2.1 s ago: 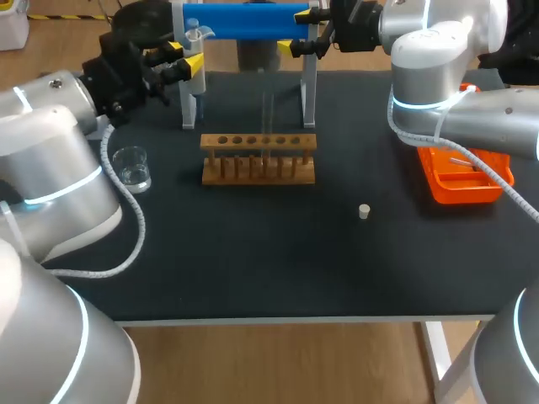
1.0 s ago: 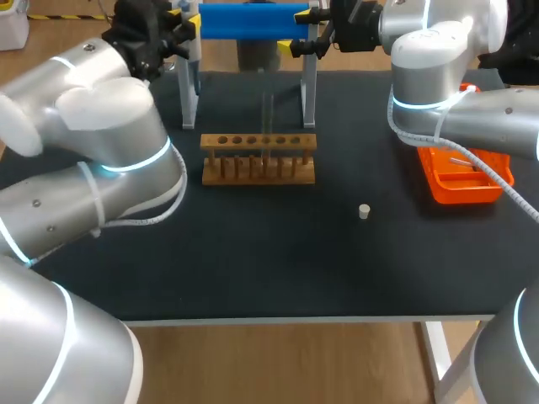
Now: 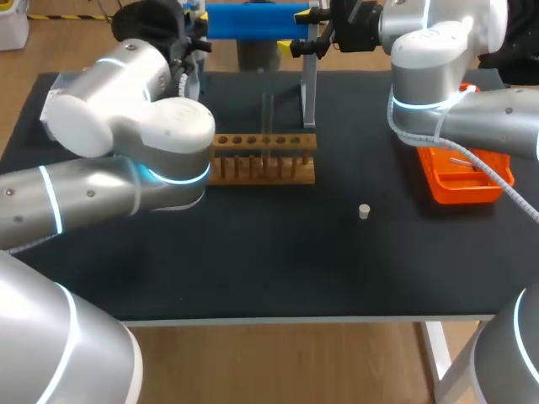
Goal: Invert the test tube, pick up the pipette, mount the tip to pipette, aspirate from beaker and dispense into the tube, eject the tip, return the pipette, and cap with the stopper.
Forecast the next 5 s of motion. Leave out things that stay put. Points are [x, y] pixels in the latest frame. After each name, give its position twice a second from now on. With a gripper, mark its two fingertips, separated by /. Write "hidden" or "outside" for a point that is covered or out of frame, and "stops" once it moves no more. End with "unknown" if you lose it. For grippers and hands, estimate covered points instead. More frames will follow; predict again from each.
robot's left gripper: [194, 12]/[204, 15] [194, 12]/[205, 14] [195, 13]/[206, 14] [194, 11]/[205, 12] [197, 13]/[207, 13] [198, 16]/[209, 16] [196, 19]/[207, 19] [196, 20]/[209, 20] [186, 9]/[225, 8] outside outside/[243, 10]

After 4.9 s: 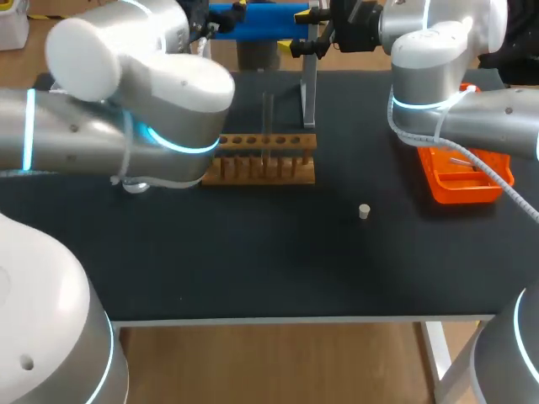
robot's left gripper: outside/[241, 3] [210, 27]/[243, 54] [217, 67]/[236, 96] [231, 78]/[239, 108] [250, 85]/[256, 113] [264, 91]/[269, 119] [274, 97]/[280, 124] [276, 101]/[285, 128] [278, 104]/[286, 131] stops

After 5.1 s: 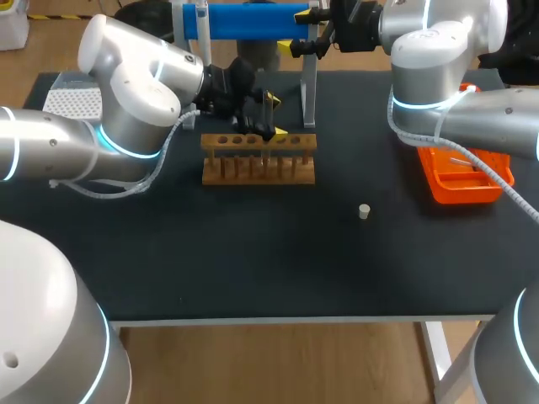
robot's right gripper: [277, 45]/[291, 21] [280, 50]/[295, 25] [325, 91]/[342, 66] [371, 146]/[387, 119] [395, 195]/[410, 165] [381, 216]/[397, 187] [367, 227]/[384, 199] [356, 225]/[375, 198] [353, 217]/[367, 199] [353, 213]/[363, 200] [353, 212]/[362, 201]

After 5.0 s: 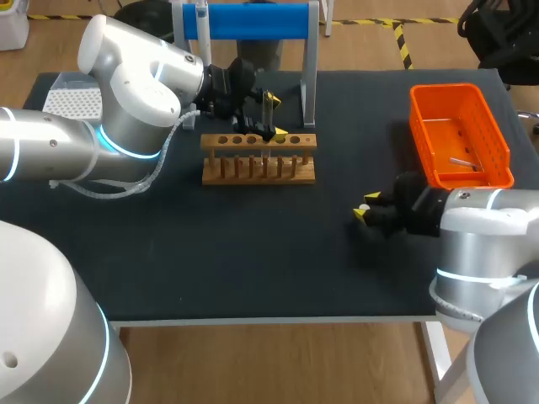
small white stopper: [364, 211] [364, 210] [363, 209] [362, 203] [354, 171] [338, 127] [316, 103] [298, 90] [284, 85] [276, 86] [271, 85]
robot's right gripper: [353, 212]/[362, 201] [353, 212]/[361, 203] [355, 211]/[359, 206] [352, 206]/[356, 201] [345, 171]/[348, 165] [329, 129]/[331, 122] [305, 106]/[306, 99] [289, 93]/[289, 87] [275, 90]/[275, 85] [267, 92]/[266, 86] [263, 89]/[263, 84]

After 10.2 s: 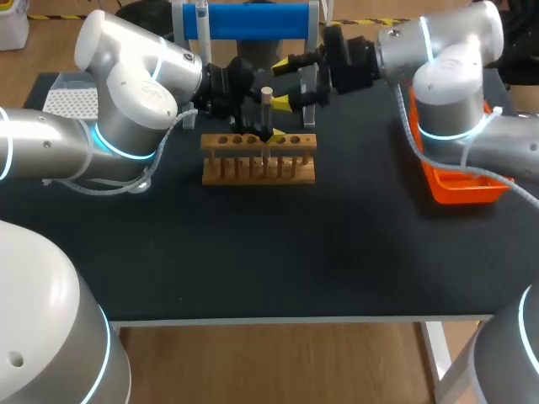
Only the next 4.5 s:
robot's right gripper: [269, 103]/[269, 74] [274, 92]/[273, 78] [268, 83]/[268, 83] [263, 84]/[263, 83] [260, 85]/[260, 85] [257, 85]/[257, 85] [256, 88]/[256, 88] [256, 88]/[256, 88] [263, 76]/[263, 76] [287, 81]/[288, 61]

